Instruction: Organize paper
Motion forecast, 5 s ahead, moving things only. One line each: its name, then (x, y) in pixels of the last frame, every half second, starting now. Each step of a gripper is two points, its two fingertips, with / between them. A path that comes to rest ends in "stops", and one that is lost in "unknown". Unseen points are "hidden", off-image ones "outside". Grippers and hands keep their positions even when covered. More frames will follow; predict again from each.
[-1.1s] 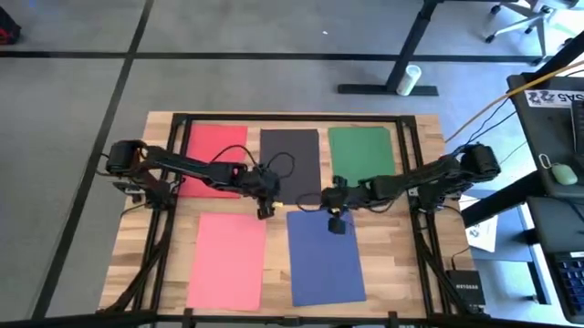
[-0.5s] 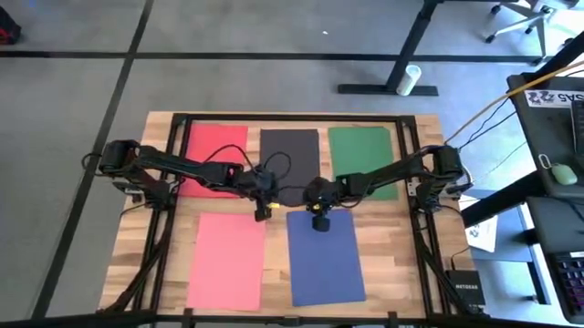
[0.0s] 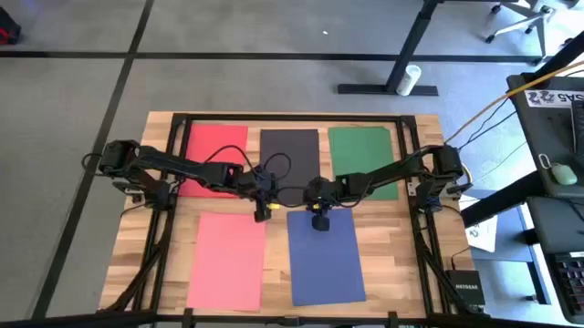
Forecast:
left gripper: (271, 200)/(271, 196) (271, 200)/(271, 196) (271, 200)/(271, 196) (271, 200)/(271, 196) (271, 199)/(271, 196) (272, 200)/(272, 196) (278, 206)/(278, 204) (279, 212)/(279, 210) (259, 214)/(259, 212) (241, 206)/(241, 204) (237, 196)/(237, 194)
right gripper: (309, 200)/(309, 196) (309, 199)/(309, 195) (309, 198)/(309, 194) (309, 198)/(309, 194) (309, 197)/(309, 194) (309, 195)/(309, 192) (308, 197)/(308, 194) (323, 202)/(323, 199) (340, 196)/(340, 195) (361, 182)/(361, 180) (370, 176)/(370, 174)

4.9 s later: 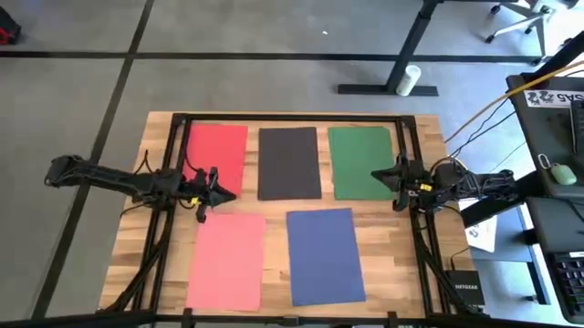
left gripper: (236, 198)/(236, 196) (238, 191)/(238, 189) (240, 187)/(240, 185) (229, 189)/(229, 187) (226, 178)/(226, 176) stops
right gripper: (370, 174)/(370, 172) (367, 182)/(367, 181) (362, 193)/(362, 191) (364, 193)/(364, 191) (363, 185)/(363, 183) (360, 180)/(360, 179) stops

